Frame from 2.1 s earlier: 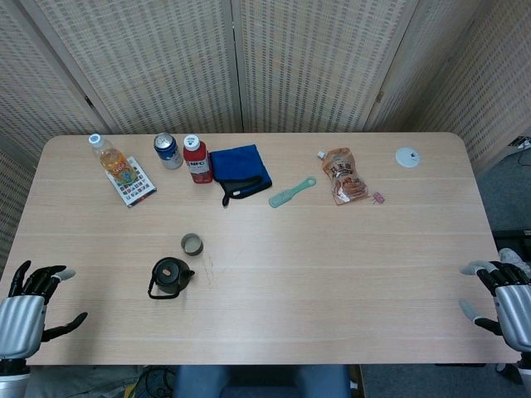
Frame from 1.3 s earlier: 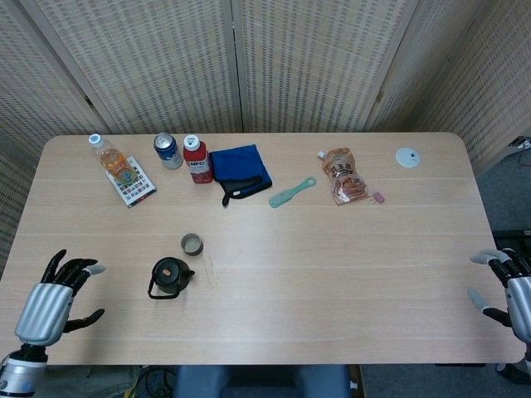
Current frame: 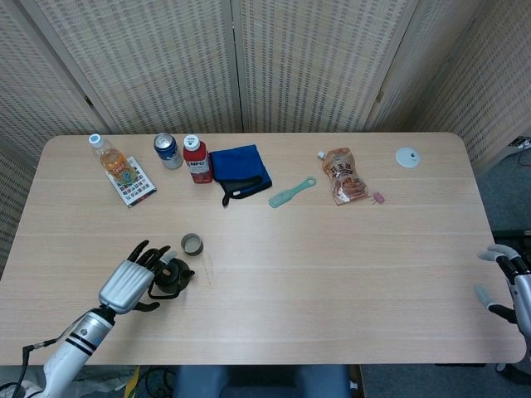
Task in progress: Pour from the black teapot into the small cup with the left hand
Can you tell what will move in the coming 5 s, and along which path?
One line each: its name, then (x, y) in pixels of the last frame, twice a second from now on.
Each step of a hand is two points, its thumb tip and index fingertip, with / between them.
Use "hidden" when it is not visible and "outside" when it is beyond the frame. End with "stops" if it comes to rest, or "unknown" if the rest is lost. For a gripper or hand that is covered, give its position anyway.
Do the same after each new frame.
black teapot: (170, 278) (172, 275) (172, 264) stops
left robot hand: (159, 304)/(176, 253) (162, 297)/(177, 246) (150, 281)/(166, 232) (148, 286)/(164, 248) (155, 297)/(167, 268) (158, 298)/(166, 269) (159, 300)/(165, 271) (158, 300)/(163, 272) (159, 303)/(160, 275) (161, 306)/(157, 282) (161, 307)/(154, 290)
right robot hand: (476, 287)/(478, 255) (478, 287)/(480, 255) (478, 287)/(481, 255) (477, 287)/(479, 256) (476, 286)/(479, 255) (479, 285)/(482, 254) (480, 285)/(484, 254) (482, 286)/(485, 254) (484, 287)/(487, 256) stops

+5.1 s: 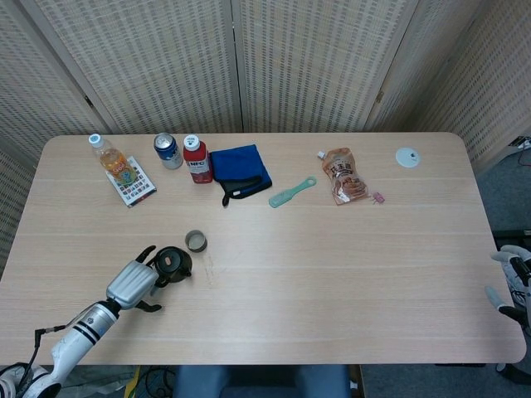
black teapot: (171, 265) (166, 268) (157, 278) (152, 272) (152, 259) (156, 251) (163, 247) (168, 241) (169, 234) (168, 231) (169, 229)
left robot hand: (161, 307)/(153, 293) (176, 299)/(147, 289) (173, 282)/(142, 280) (169, 268)/(139, 270) (162, 254)/(137, 258) (163, 245)/(142, 250) (169, 241)/(151, 247) (177, 237)/(160, 243) (183, 232)/(164, 237) (185, 228)/(166, 233) (188, 227)/(169, 231)
right robot hand: (486, 287)/(491, 255) (485, 285)/(490, 255) (485, 285)/(490, 255) (487, 286)/(492, 255) (489, 287)/(495, 255) (492, 288)/(498, 255) (498, 286)/(500, 254) (501, 285)/(501, 254) (502, 286)/(501, 254) (504, 287)/(501, 254) (507, 288)/(501, 254)

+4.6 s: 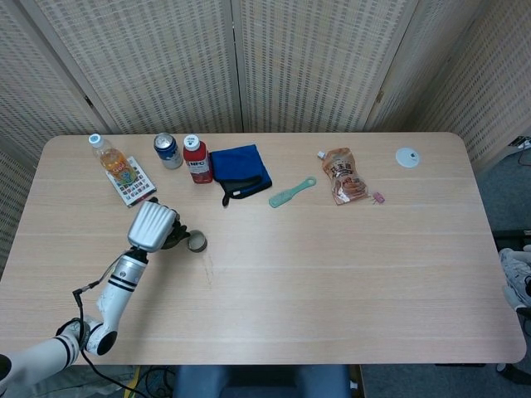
black teapot: (168, 231) (169, 229) (171, 229) (171, 228) (167, 227) (163, 226) (160, 225) (159, 225) (164, 227) (171, 233) (167, 237)
robot's left hand: (175, 227) (179, 227) (183, 229) (186, 230) (184, 230) (181, 229) (179, 229) (178, 229) (181, 230) (183, 226) (172, 224)

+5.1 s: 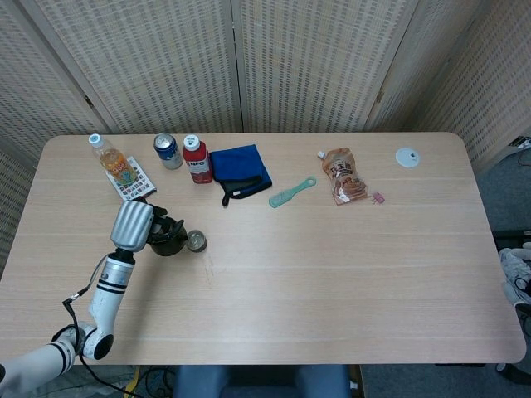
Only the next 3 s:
black teapot: (166, 237) (151, 244) (148, 250) (148, 256) stops
left robot hand: (183, 221)/(155, 230) (165, 230)/(139, 236) (164, 240)/(137, 245) (165, 247)/(138, 250) (166, 249)/(141, 252) (165, 251)/(146, 244) (162, 250)/(153, 232)

